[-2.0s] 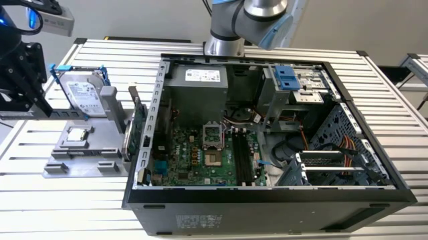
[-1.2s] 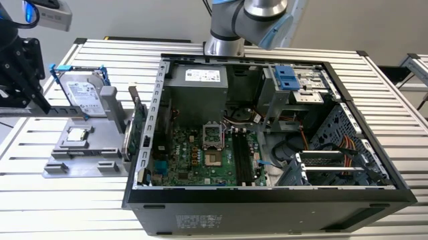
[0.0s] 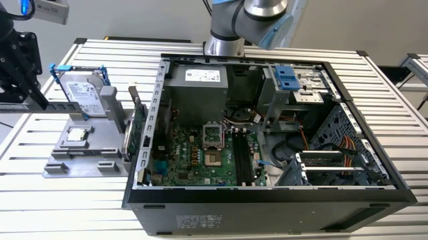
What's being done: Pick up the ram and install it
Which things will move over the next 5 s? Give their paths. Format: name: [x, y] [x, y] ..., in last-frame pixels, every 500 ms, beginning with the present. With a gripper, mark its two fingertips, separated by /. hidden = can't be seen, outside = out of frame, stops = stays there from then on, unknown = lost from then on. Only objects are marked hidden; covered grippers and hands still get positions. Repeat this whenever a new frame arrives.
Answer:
RAM stick: [33, 108] [33, 108] [34, 108] [35, 108] [40, 108] [45, 108] [50, 108] [55, 108] [61, 108] [67, 108] [73, 109]
gripper: [40, 107]/[40, 107] [40, 107]/[40, 107] [40, 107]/[40, 107] [42, 107]/[42, 107] [47, 107]/[47, 107] [52, 107]/[52, 107] [57, 107]/[57, 107] [62, 107]/[62, 107] [68, 107]/[68, 107] [73, 107]/[73, 107] [79, 108]/[79, 108]

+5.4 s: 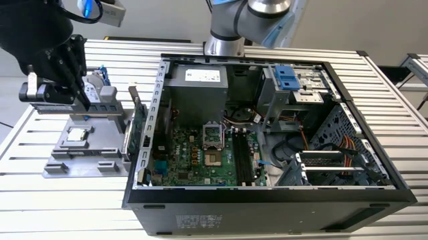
RAM stick: [78, 109] [85, 109] [92, 109] [98, 109] [105, 110] [111, 110] [117, 110] [122, 110] [127, 111] [132, 111] [138, 111]
gripper: [84, 108]/[84, 108] [91, 108]/[91, 108] [98, 108]/[98, 108] [105, 109]/[105, 109] [111, 109]/[111, 109] [118, 109]/[118, 109] [124, 109]/[124, 109] [129, 110]/[129, 110] [134, 110]/[134, 110] [140, 110]/[140, 110] [145, 110]/[145, 110]

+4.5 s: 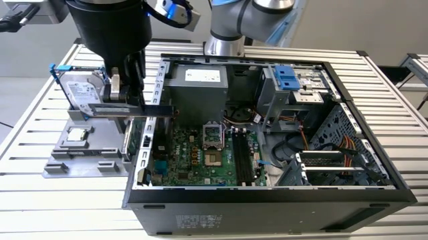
RAM stick: [132, 111] [138, 111] [144, 111] [150, 111] [156, 111] [163, 111] [169, 111] [176, 111] [181, 111] [184, 111] [188, 111]
gripper: [140, 110]/[140, 110] [145, 110]/[145, 110] [151, 110]/[151, 110] [157, 110]/[157, 110] [163, 110]/[163, 110] [170, 110]/[170, 110] [176, 110]/[176, 110] [182, 110]/[182, 110] [187, 110]/[187, 110] [190, 110]/[190, 110] [194, 110]/[194, 110]

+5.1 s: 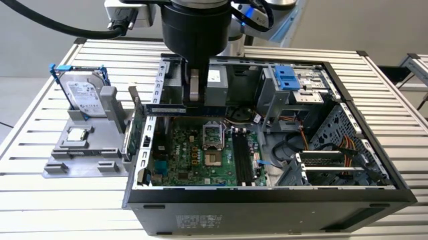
RAM stick: [189, 111] [193, 111] [197, 111] [202, 111] [208, 111] [214, 111] [220, 111] [227, 111] [233, 111] [236, 111] [239, 111]
gripper: [195, 110]/[195, 110] [199, 111]/[199, 111] [204, 111]/[204, 111] [209, 111]/[209, 111] [215, 111]/[215, 111] [222, 111]/[222, 111] [228, 111]/[228, 111] [234, 111]/[234, 111] [239, 111]/[239, 111] [242, 111]/[242, 111] [245, 111]/[245, 111]

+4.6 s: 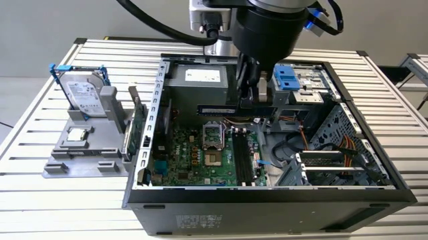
RAM stick: [236, 111] [240, 111] [244, 111] [249, 111] [254, 111] [258, 111] [263, 111] [267, 111] [271, 111] [275, 111] [279, 111]
gripper: [242, 111]/[242, 111] [246, 111]/[246, 111] [250, 111]/[250, 111] [254, 111]/[254, 111] [259, 111]/[259, 111] [264, 111]/[264, 111] [268, 111]/[268, 111] [273, 111]/[273, 111] [277, 111]/[277, 111] [282, 111]/[282, 111] [286, 111]/[286, 111]

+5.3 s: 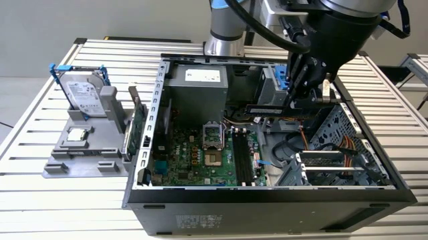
RAM stick: [282, 111] [283, 111] [283, 110] [282, 109] [282, 106] [281, 103] [280, 99] [280, 98] [280, 97] stops
gripper: [288, 111]/[288, 111] [289, 111]/[289, 111] [289, 111]/[289, 111] [289, 110]/[289, 110] [287, 106]/[287, 106] [286, 103]/[286, 103] [285, 100]/[285, 100] [284, 97]/[284, 97] stops

